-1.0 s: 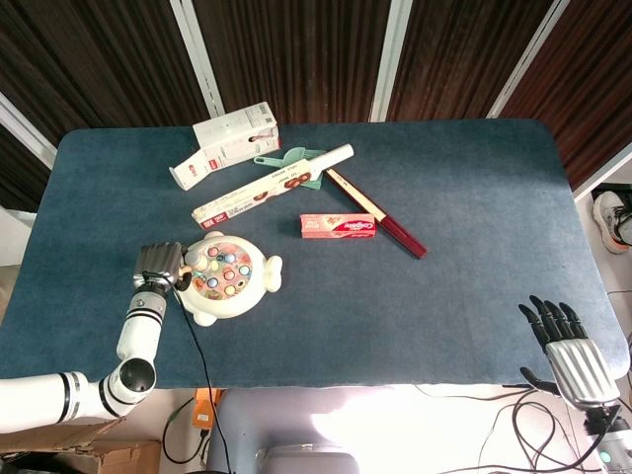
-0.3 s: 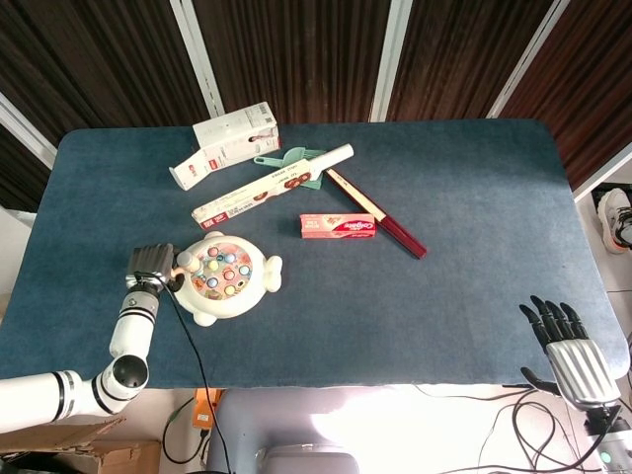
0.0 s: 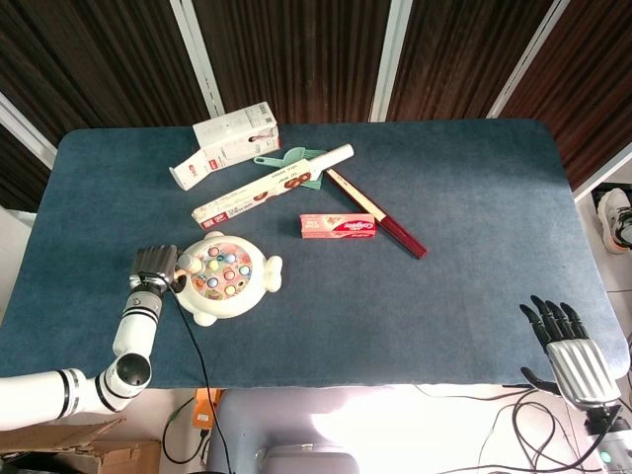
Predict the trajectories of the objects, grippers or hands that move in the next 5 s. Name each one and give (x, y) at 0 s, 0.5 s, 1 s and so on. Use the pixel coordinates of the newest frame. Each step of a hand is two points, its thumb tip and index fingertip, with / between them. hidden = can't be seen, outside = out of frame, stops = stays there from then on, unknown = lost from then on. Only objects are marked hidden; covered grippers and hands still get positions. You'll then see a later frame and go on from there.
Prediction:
small pink toy hammer: (180, 272) (187, 265) (199, 261) (200, 264) (198, 263) (157, 276) (126, 296) (123, 304) (122, 308) (120, 305) (117, 300)
left robot hand: (183, 277)/(178, 259) (191, 272)/(185, 253) (200, 266)/(196, 249) (201, 269)/(198, 252) (200, 270)/(196, 251) (161, 281)/(155, 262) (131, 300)/(124, 282) (129, 309)/(122, 291) (127, 316)/(123, 295) (127, 310)/(117, 291) (122, 302)/(113, 286)

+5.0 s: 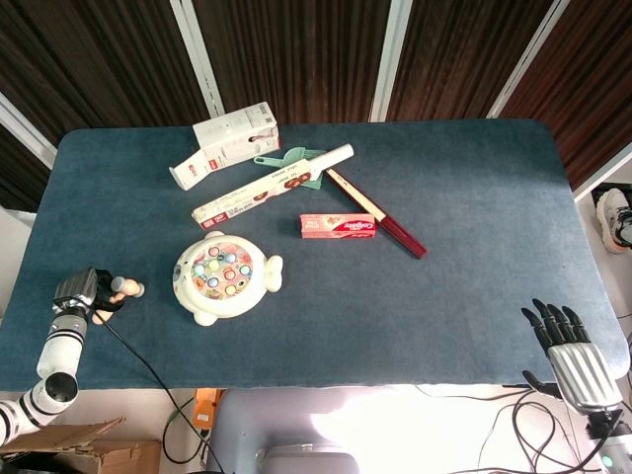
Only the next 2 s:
left robot hand: (122, 302)/(113, 286) (126, 305)/(119, 281) (130, 305)/(116, 253) (107, 330)/(92, 265) (89, 378)/(75, 314)

